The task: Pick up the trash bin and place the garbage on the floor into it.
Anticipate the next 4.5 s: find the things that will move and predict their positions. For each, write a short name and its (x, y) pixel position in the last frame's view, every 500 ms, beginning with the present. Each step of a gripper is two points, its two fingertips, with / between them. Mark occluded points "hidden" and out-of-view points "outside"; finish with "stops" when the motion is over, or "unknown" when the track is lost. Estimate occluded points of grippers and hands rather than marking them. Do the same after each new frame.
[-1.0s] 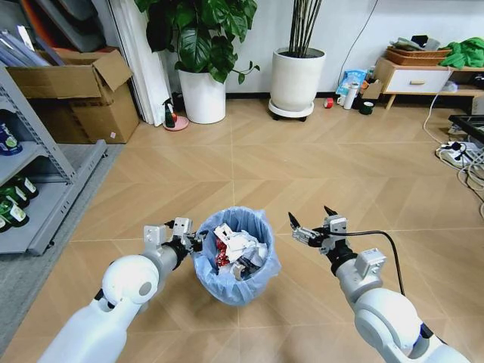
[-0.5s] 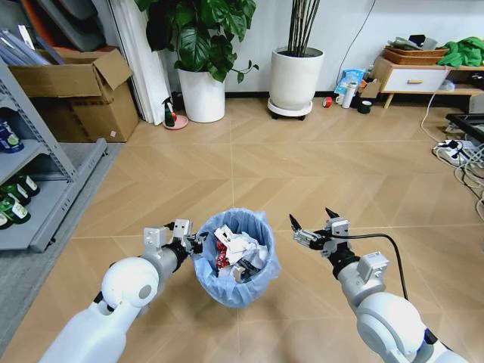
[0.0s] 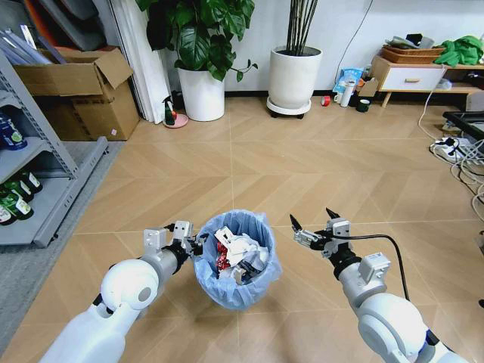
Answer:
trash bin with blue liner: (237, 259) (237, 260) (232, 260) (205, 257) (200, 259) (195, 260) (191, 261) stops
robot's left gripper: (207, 236)/(207, 236) (207, 237)/(207, 237) (207, 237)/(207, 237) (168, 251)/(168, 251) (165, 251)/(165, 251) (162, 253)/(165, 252) (155, 251)/(172, 244) (126, 242)/(154, 230) (97, 236)/(136, 228) (116, 244)/(155, 242)
robot's right gripper: (324, 210)/(294, 216) (326, 212)/(295, 218) (327, 212)/(296, 218) (328, 210)/(298, 216) (327, 209)/(296, 216) (324, 208)/(295, 214) (324, 204)/(295, 210) (331, 201)/(300, 207) (398, 210)/(362, 210) (441, 229)/(396, 225)

